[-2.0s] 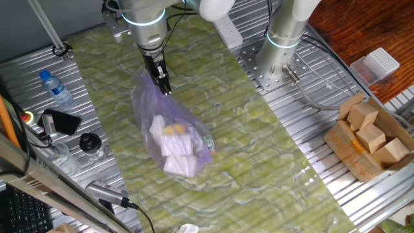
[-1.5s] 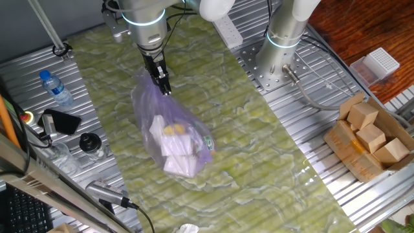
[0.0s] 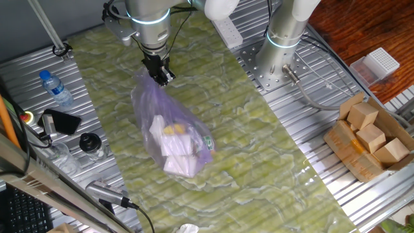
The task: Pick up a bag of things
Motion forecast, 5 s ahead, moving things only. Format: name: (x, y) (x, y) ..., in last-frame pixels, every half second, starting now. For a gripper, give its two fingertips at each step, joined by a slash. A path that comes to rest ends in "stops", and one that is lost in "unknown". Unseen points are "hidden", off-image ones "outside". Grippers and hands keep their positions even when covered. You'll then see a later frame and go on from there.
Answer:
gripper: (161, 87)/(161, 86) (162, 86)/(162, 86) (162, 88)/(159, 86) (161, 88)/(152, 84) (161, 89)/(139, 84) (160, 92)/(132, 89) (158, 92)/(136, 91) (159, 93)/(137, 90) (159, 93)/(138, 90) (161, 91)/(135, 88) (163, 85)/(135, 85)

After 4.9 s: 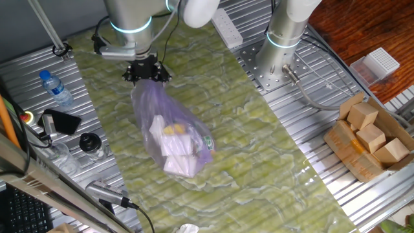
purple plastic bag of items: (171, 129) (171, 129) (172, 132) (173, 133) (174, 134) (174, 135) (175, 135) (175, 134) (176, 131) (178, 126) (180, 121)
gripper: (163, 85)/(135, 85) (161, 86)/(134, 89) (161, 92)/(134, 95) (161, 96)/(136, 99) (158, 100)/(141, 101) (152, 102)/(149, 102) (152, 101)/(152, 101) (154, 97)/(154, 97) (157, 88)/(157, 88) (162, 77)/(162, 77) (169, 73)/(169, 73)

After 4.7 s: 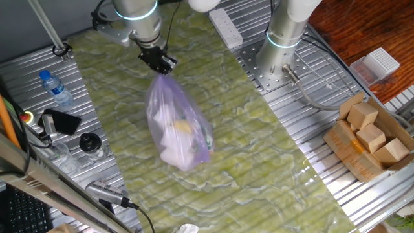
purple plastic bag of items: (179, 124) (181, 120) (180, 116) (178, 111) (177, 106) (174, 89) (171, 72) (174, 73) (179, 71) (179, 66) (177, 66)
gripper: (164, 75)/(164, 75) (171, 72)/(171, 72) (171, 72)/(171, 72) (171, 72)/(171, 72) (170, 63)/(170, 63) (172, 50)/(172, 50) (177, 43)/(177, 43) (181, 39)/(181, 39) (185, 34)/(185, 34) (188, 30)/(188, 30) (186, 31)/(186, 31)

